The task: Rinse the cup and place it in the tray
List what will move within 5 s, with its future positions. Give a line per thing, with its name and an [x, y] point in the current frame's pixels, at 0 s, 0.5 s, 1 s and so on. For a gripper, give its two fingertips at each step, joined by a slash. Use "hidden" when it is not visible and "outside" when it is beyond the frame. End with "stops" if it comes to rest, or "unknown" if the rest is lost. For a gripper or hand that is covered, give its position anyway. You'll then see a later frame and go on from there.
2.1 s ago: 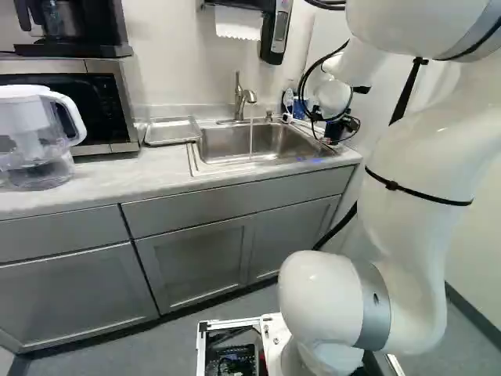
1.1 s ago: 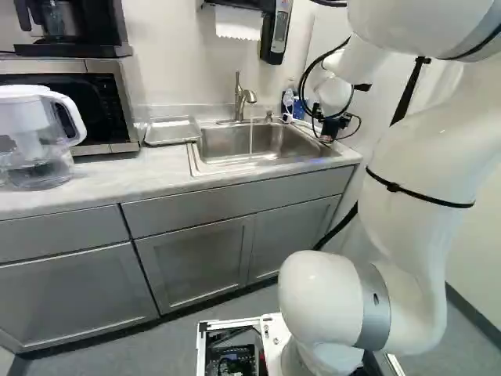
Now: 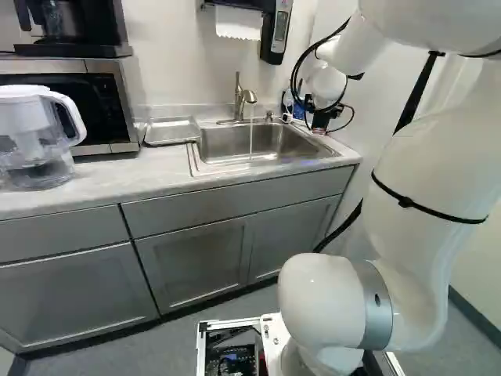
dark blue cup: [320, 120] [315, 119] [312, 119] [307, 121] [300, 123] [293, 126] [286, 128] [279, 128] [275, 130] [270, 135] [267, 139]
robot gripper: [312, 113]/[330, 115] [308, 112]/[326, 114] [303, 113]/[321, 114] [297, 114]/[316, 115] [290, 117]/[309, 117] [283, 119]/[302, 118] [275, 122]/[296, 120] [268, 123]/[288, 120] [264, 123]/[285, 122] [259, 127]/[279, 127] [256, 131]/[276, 130]

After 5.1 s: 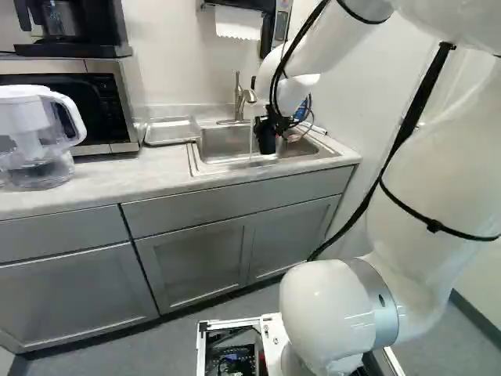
dark blue cup: [266, 139] [263, 139] [263, 138] [262, 137] [261, 136] [259, 135] stops
robot gripper: [255, 132]/[276, 130] [252, 131]/[272, 129] [251, 130]/[272, 129] [251, 130]/[272, 128] [249, 128]/[270, 127] [247, 127]/[268, 126] stops

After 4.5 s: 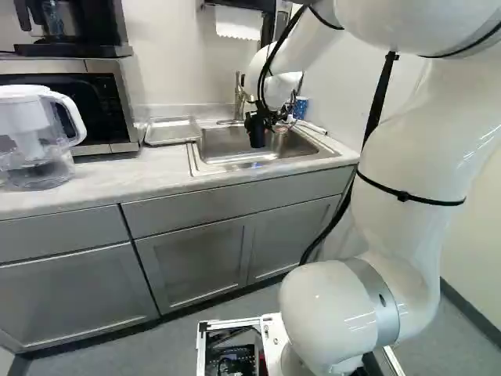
dark blue cup: [257, 134] [257, 134] [257, 134] [257, 134] [257, 134] [257, 134] [256, 134] [255, 134] [246, 134] [235, 135] [232, 125]
robot gripper: [246, 126]/[267, 125] [246, 126]/[267, 125] [246, 126]/[267, 125] [246, 126]/[267, 125] [246, 126]/[267, 125] [246, 126]/[267, 125] [245, 126]/[266, 125] [244, 127]/[265, 125] [234, 127]/[256, 125] [223, 128]/[244, 125] [221, 117]/[242, 114]

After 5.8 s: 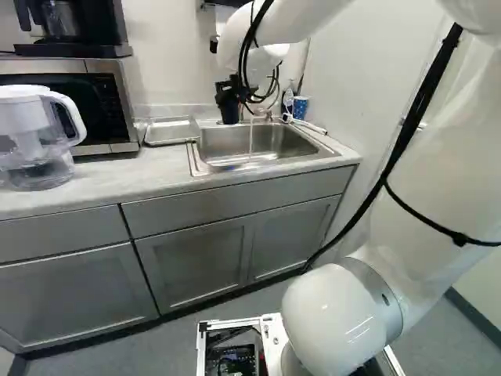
dark blue cup: [229, 109] [225, 104] [222, 99] [219, 99] [218, 99] [217, 100] [216, 100] [214, 100] [212, 99] stops
robot gripper: [217, 100]/[239, 98] [213, 96]/[236, 93] [210, 91]/[233, 89] [206, 90]/[230, 89] [206, 89]/[229, 90] [206, 89]/[229, 93] [207, 88]/[228, 96] [209, 86]/[226, 99] [211, 85]/[224, 101] [214, 84]/[222, 103] [216, 84]/[220, 104]

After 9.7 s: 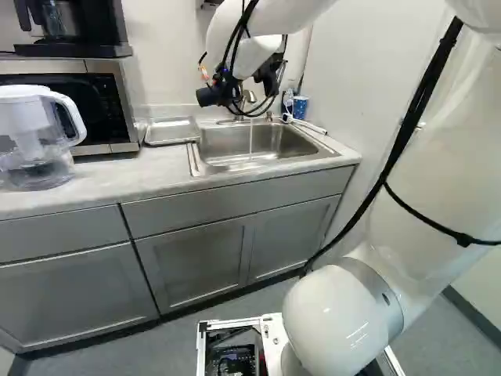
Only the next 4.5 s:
dark blue cup: [211, 96] [212, 98] [213, 99] [214, 100] [216, 100] [217, 100] [218, 99] [207, 98] [193, 92] [182, 92]
robot gripper: [215, 84]/[220, 103] [212, 84]/[222, 102] [210, 85]/[225, 100] [208, 87]/[227, 98] [207, 88]/[229, 95] [206, 89]/[229, 92] [205, 89]/[229, 90] [194, 88]/[218, 89] [180, 81]/[204, 82] [170, 82]/[193, 82]

